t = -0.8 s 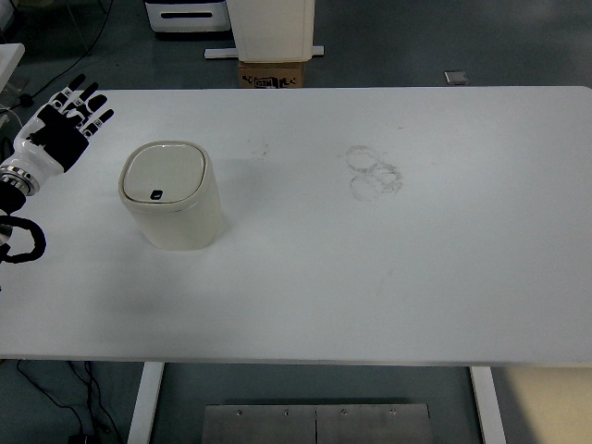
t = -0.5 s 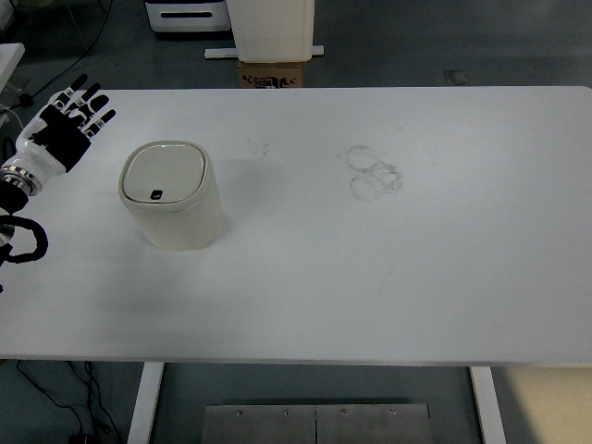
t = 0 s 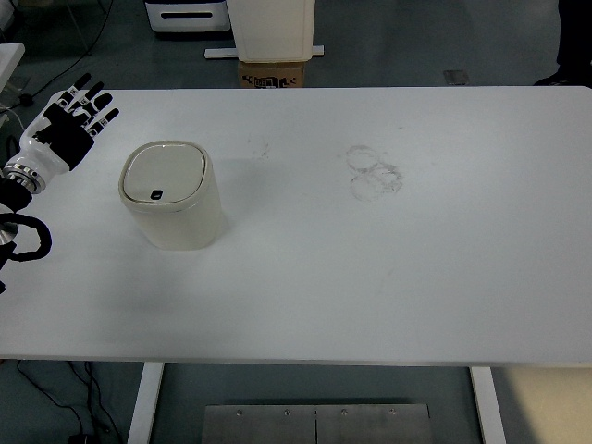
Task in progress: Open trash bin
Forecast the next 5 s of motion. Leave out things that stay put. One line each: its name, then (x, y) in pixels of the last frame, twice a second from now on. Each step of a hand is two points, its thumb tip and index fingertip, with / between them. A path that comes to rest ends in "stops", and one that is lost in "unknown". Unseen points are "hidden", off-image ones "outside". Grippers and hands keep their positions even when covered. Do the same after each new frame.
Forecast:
black and white robot hand: (110, 97)/(89, 75) (119, 80)/(97, 55) (113, 77)/(93, 50) (110, 78)/(93, 49) (113, 121)/(114, 64) (119, 158)/(135, 85) (123, 168)/(149, 90) (132, 187)/(167, 110) (133, 214)/(175, 139) (119, 228)/(162, 155) (123, 241)/(165, 169)

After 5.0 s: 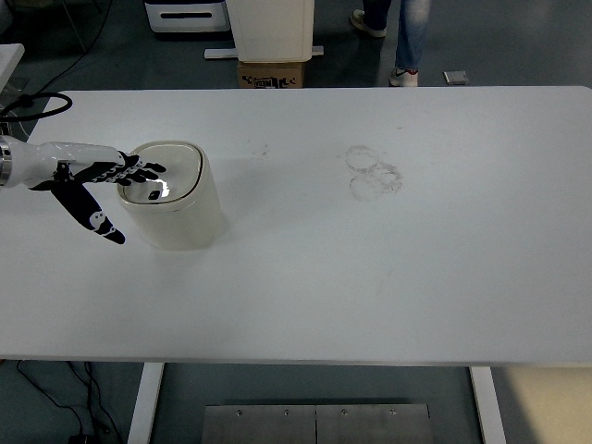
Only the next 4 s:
small cream trash bin: (171, 195) (171, 195) (179, 195) (186, 195) (189, 195) (188, 193) (187, 184) (187, 178) (187, 178)
black and white robot hand: (123, 241)/(165, 169) (124, 236)/(167, 164) (134, 240)/(176, 168) (144, 237)/(186, 165) (157, 229)/(199, 157) (169, 217)/(211, 145) (164, 148)/(199, 70) (140, 61)/(153, 15) (89, 30)/(78, 4)

